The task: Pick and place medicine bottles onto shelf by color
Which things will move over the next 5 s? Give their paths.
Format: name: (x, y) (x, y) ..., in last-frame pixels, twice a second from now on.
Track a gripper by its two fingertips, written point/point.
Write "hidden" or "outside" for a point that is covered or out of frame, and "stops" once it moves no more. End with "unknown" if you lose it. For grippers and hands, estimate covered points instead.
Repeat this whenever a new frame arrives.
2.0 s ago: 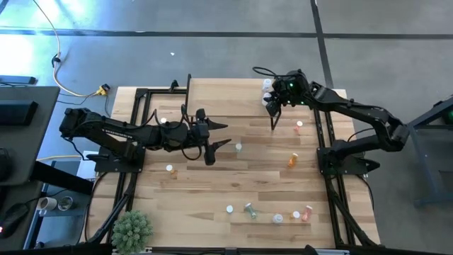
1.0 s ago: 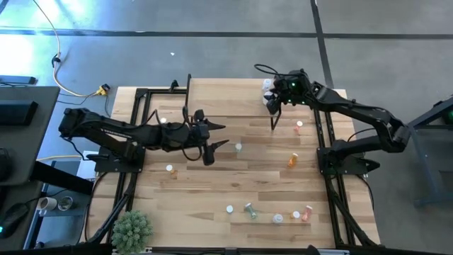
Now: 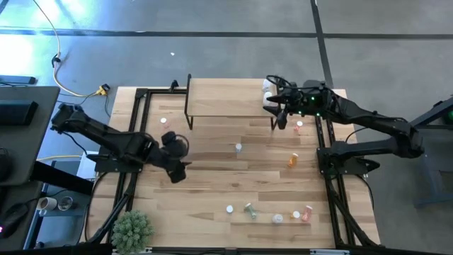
robot's left gripper: (187, 152)/(190, 163) (171, 159)/(176, 168) (162, 161)/(169, 168) (163, 162)/(171, 168) (164, 164)/(172, 169) (166, 165)/(174, 170) (166, 166)/(173, 170) (168, 167)/(172, 170) (170, 167)/(173, 170) (180, 158)/(183, 162) (193, 122)/(196, 126)
robot's right gripper: (263, 107)/(266, 100) (262, 110)/(265, 103) (261, 110)/(265, 103) (261, 110)/(265, 103) (261, 110)/(265, 103) (261, 110)/(265, 103) (261, 110)/(265, 103) (261, 110)/(265, 103) (261, 110)/(265, 103) (261, 111)/(264, 104) (258, 115)/(261, 107)

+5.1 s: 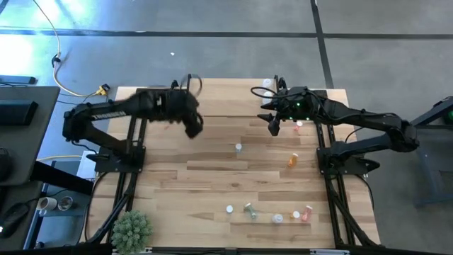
orange bottle with white cap: hidden (189, 73) hidden hidden hidden hidden hidden (200, 85) hidden hidden (200, 85)
robot's left gripper: (193, 111)/(196, 116) (183, 71)/(187, 74) (191, 76)/(195, 79) (195, 81)/(198, 84) (196, 82)/(199, 86) (196, 82)/(199, 86) (196, 81)/(201, 87) (201, 72)/(206, 78) (206, 82)/(209, 89) (216, 110)/(218, 117) (217, 130)/(218, 138)

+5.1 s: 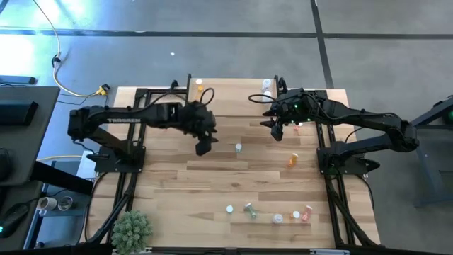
green bottle with white cap: (239, 148) (239, 148) (239, 148) (239, 148) (239, 148) (239, 148) (239, 148) (239, 148) (239, 148) (239, 142) (242, 121)
robot's left gripper: (216, 133)/(217, 141) (213, 148)/(214, 155) stops
robot's right gripper: (260, 123)/(262, 115) (261, 133)/(262, 125) (261, 144)/(261, 135) (250, 147)/(250, 139) (241, 150)/(241, 142) (237, 153)/(237, 145) (237, 148)/(238, 140) (237, 150)/(239, 142) (237, 150)/(238, 145) (236, 147)/(237, 142) (241, 122)/(242, 118)

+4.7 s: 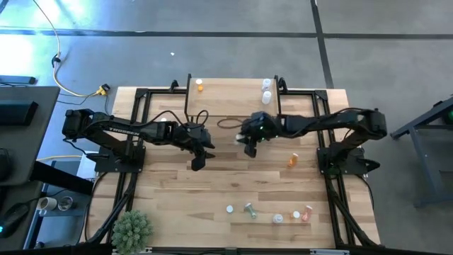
green bottle with white cap: (239, 140) (243, 108) (258, 78) (252, 81) (250, 84) (251, 86) (251, 87) (251, 87) hidden (251, 87) (251, 87)
robot's right gripper: (237, 139)/(238, 135) (243, 108)/(245, 103) (256, 78)/(259, 74) (248, 80)/(251, 77) (250, 85)/(252, 81) (249, 86)/(251, 83) (248, 87)/(251, 83) (246, 85)/(250, 80) (248, 81)/(252, 76) (260, 92)/(262, 85) (278, 108)/(282, 103)

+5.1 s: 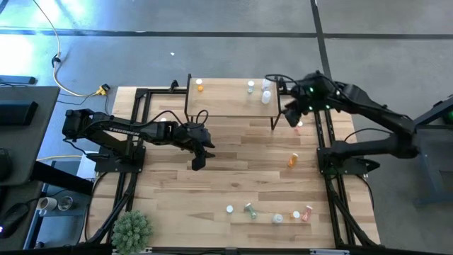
robot's right gripper: (280, 112)/(284, 108) (286, 133)/(290, 130) (290, 125)/(296, 122) (301, 115)/(307, 112) (306, 113)/(312, 112) (307, 113)/(314, 113) (306, 113)/(315, 113) (301, 117)/(309, 117) (298, 120)/(307, 120) (295, 123)/(304, 123) (296, 124)/(304, 124)

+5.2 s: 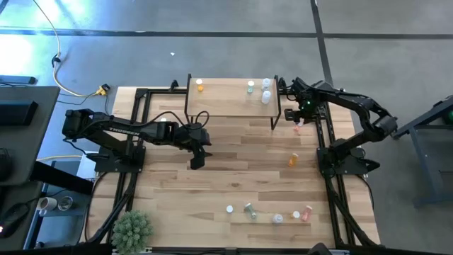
red bottle with white cap: (298, 126) (298, 126) (299, 127) (299, 126) (303, 117) (304, 109) (295, 112) (273, 123) (250, 134) (239, 137) (227, 141)
robot's left gripper: (211, 146)/(211, 155) (211, 146)/(211, 155) (210, 146)/(211, 155) (210, 148)/(211, 157) (210, 148)/(211, 157) (211, 146)/(211, 155) (218, 141)/(219, 151) (222, 139)/(222, 149) stops
robot's right gripper: (296, 124)/(303, 124) (298, 124)/(302, 124) (299, 126)/(304, 125) (299, 127)/(303, 126) (304, 116)/(309, 116) (305, 106)/(310, 105) (296, 112)/(300, 110) (272, 125)/(276, 122) (250, 134)/(253, 131) (234, 141)/(236, 138) (227, 141)/(229, 137)

